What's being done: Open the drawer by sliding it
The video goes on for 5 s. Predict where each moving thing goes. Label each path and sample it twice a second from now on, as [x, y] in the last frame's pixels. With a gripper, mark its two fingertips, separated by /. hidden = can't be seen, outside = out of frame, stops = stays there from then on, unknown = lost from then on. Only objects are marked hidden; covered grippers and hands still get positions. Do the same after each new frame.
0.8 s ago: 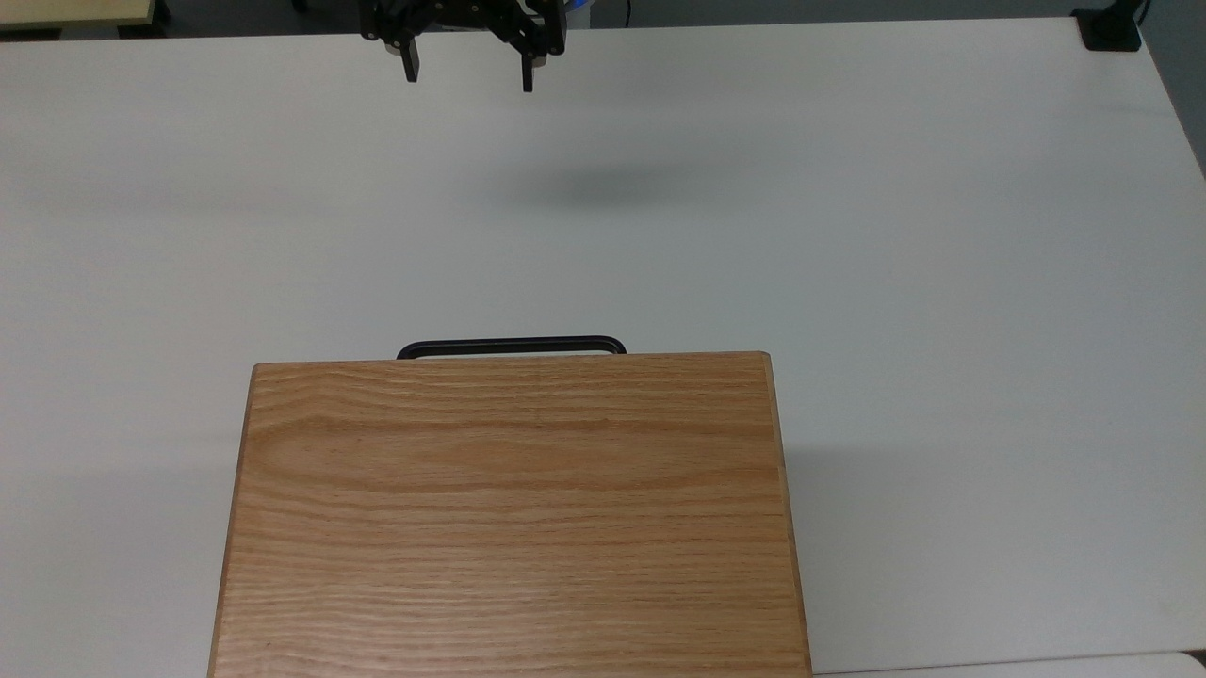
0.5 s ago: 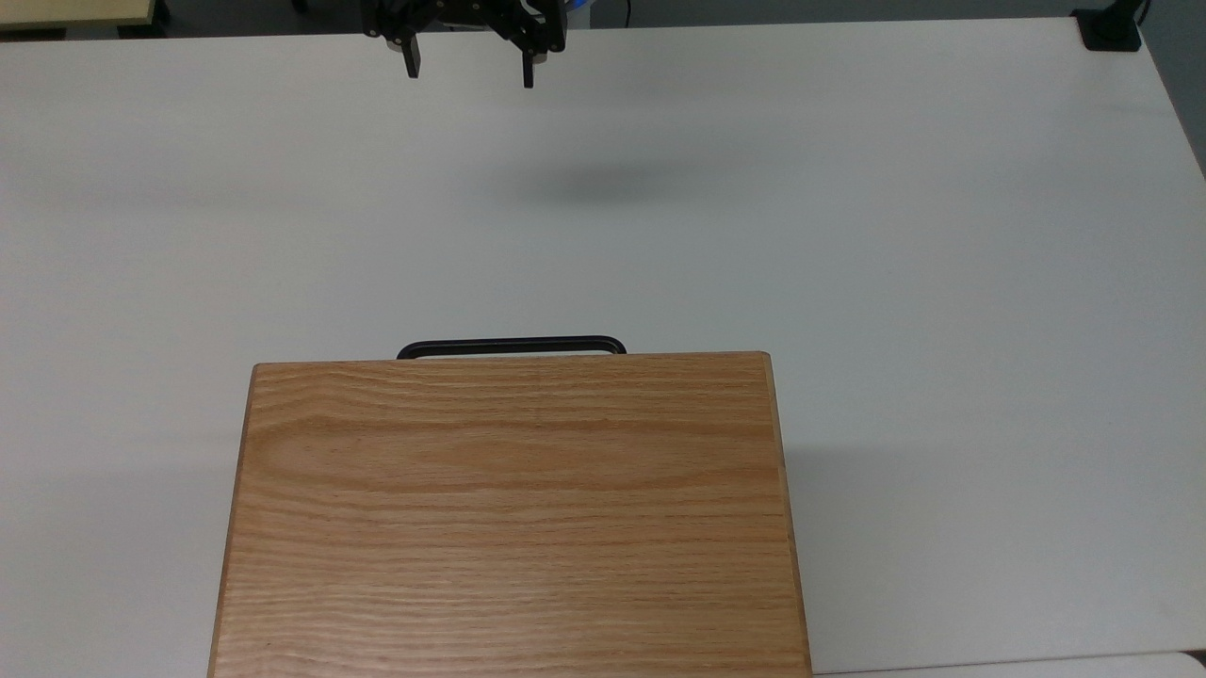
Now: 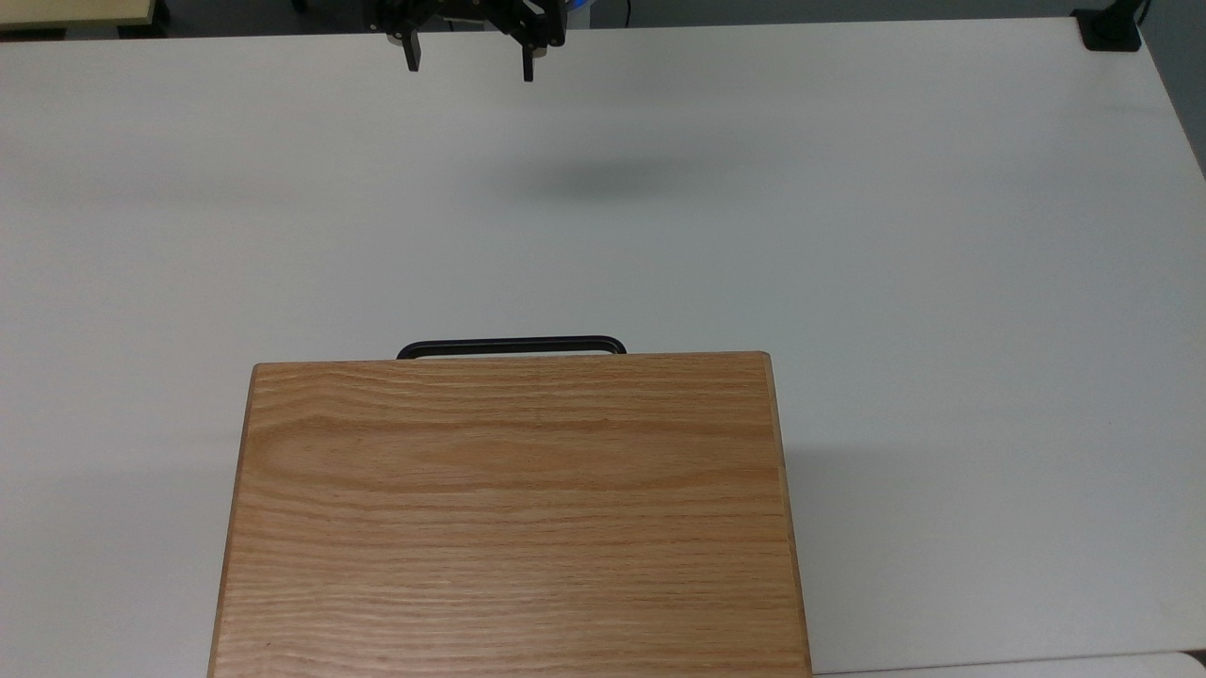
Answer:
gripper: [422, 66]/[525, 75] [425, 56]/[526, 65] [425, 53]/[527, 63] [423, 74]/[525, 79] [402, 152]/[506, 155] [384, 178]/[487, 155] [357, 214]/[439, 167] [377, 283]/[437, 239] [456, 316]/[487, 268] [503, 365]/[516, 325] [513, 366]/[518, 348]

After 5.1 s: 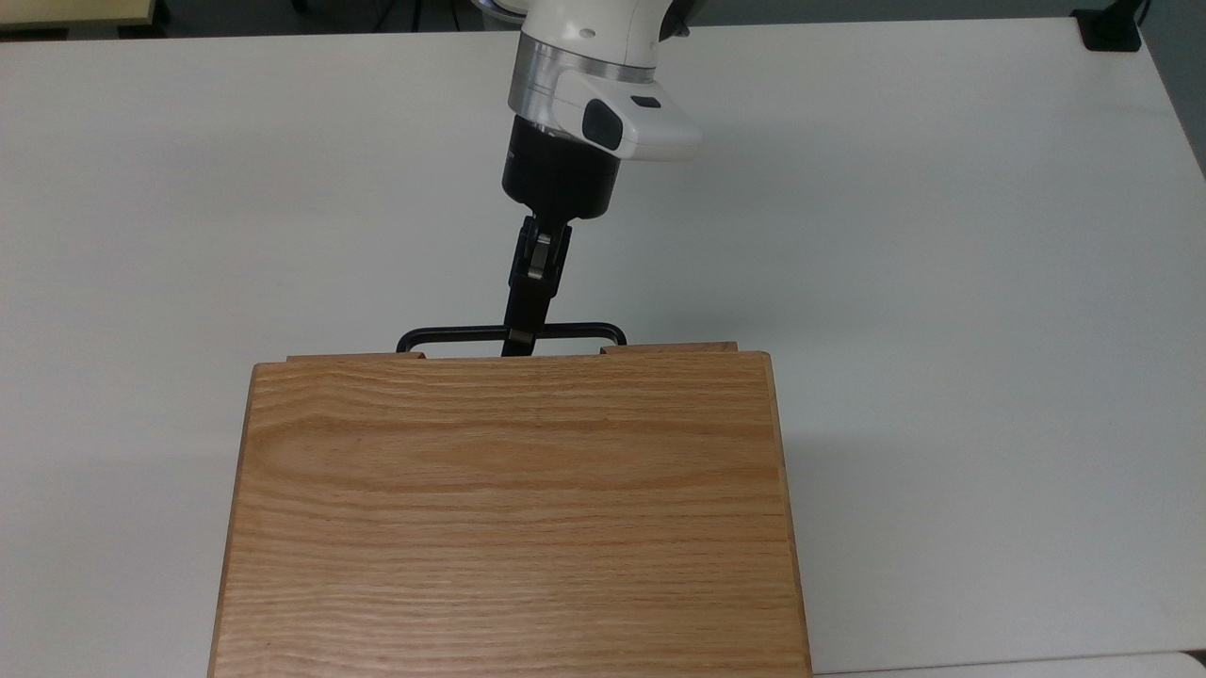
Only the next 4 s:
wooden drawer with black handle: [514, 492] [519, 430] [527, 360] [536, 286] [546, 251] stops
gripper: [514, 364]/[518, 350] [522, 324]/[525, 316] [535, 244]/[538, 237] [544, 179]/[548, 172] [573, 136]/[577, 128] [593, 105]/[615, 75] [574, 32]/[656, 6] [508, 20]/[611, 32] [465, 54]/[567, 66]

